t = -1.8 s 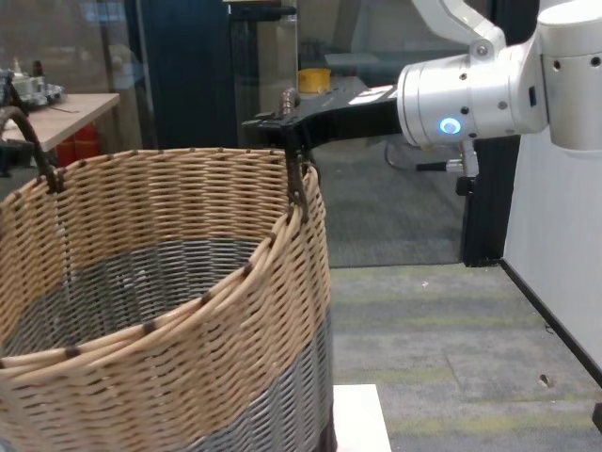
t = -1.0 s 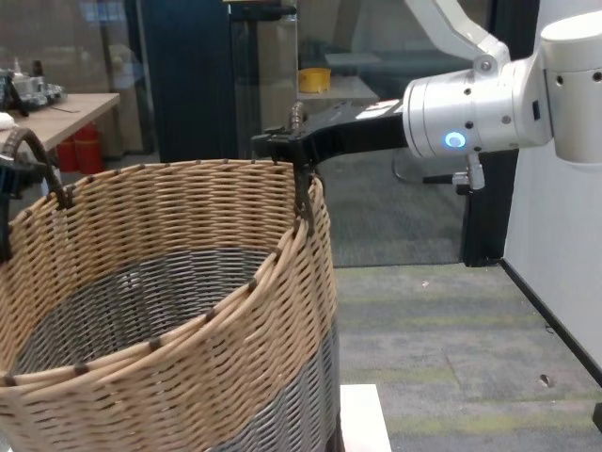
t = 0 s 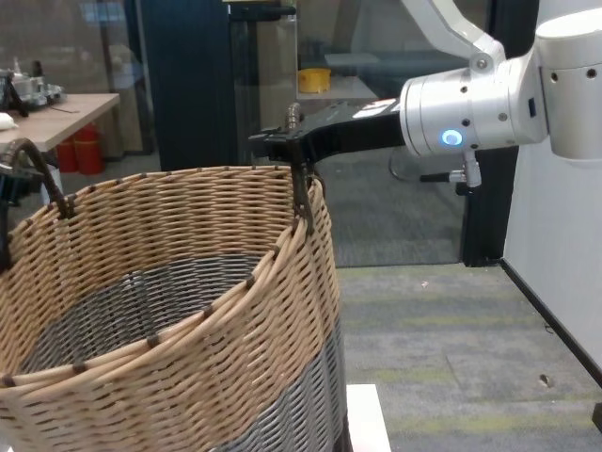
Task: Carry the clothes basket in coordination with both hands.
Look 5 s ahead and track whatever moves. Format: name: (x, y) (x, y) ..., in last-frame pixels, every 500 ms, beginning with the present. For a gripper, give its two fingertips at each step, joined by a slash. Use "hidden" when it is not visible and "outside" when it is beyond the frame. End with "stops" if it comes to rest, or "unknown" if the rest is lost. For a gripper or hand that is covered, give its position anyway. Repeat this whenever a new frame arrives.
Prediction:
wicker clothes basket: (165, 324) (164, 323) (163, 323) (164, 323) (165, 323) (166, 323) (175, 328) (180, 331) (179, 329) (184, 333) (189, 334)
robot's left gripper: (37, 166)/(39, 167) (37, 165)/(39, 165) (37, 164)/(39, 165) (37, 163)/(42, 165) (32, 160)/(54, 169) (21, 156)/(67, 173) (10, 158)/(68, 179) outside/(59, 168) outside/(62, 115) outside/(63, 84) outside/(60, 78)
robot's right gripper: (246, 147)/(256, 141) (239, 149)/(259, 138) (230, 155)/(266, 134) (227, 158)/(271, 132) (226, 158)/(272, 131) (226, 158)/(272, 131) (226, 158)/(272, 131) (226, 158)/(272, 131) (226, 159)/(271, 133) (231, 193)/(272, 165) (263, 215)/(296, 186)

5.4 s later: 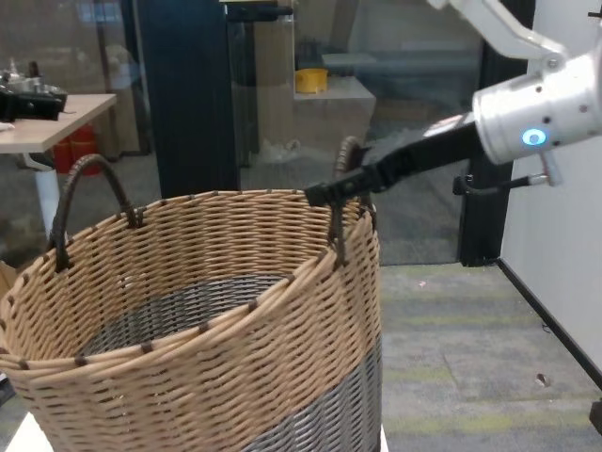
wicker clothes basket: (193, 333) (201, 332) (209, 332) stops
robot's left gripper: outside/(60, 80) outside/(59, 81) outside/(60, 81) outside/(60, 81) outside/(61, 81) outside/(62, 76) outside/(75, 18) outside outside outside outside
robot's right gripper: (297, 205)/(329, 178) (330, 202)/(361, 178) (347, 198)/(378, 174) (357, 205)/(387, 183) (367, 181)/(398, 167) (368, 115)/(404, 105) (353, 11)/outside outside outside outside outside

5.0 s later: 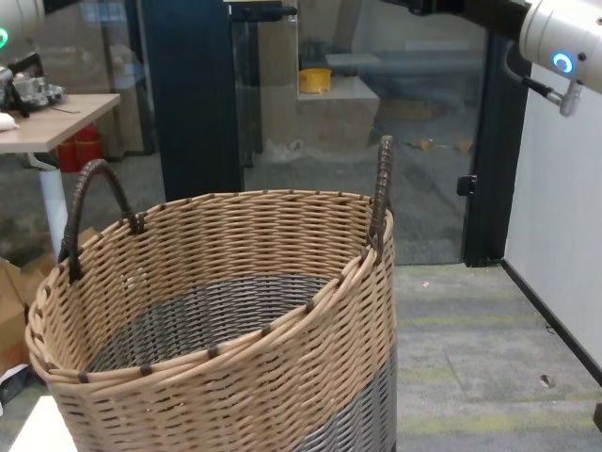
wicker clothes basket: (214, 331) (214, 331) (214, 331) (188, 331) (134, 333) (82, 337) (17, 414) hidden hidden hidden hidden

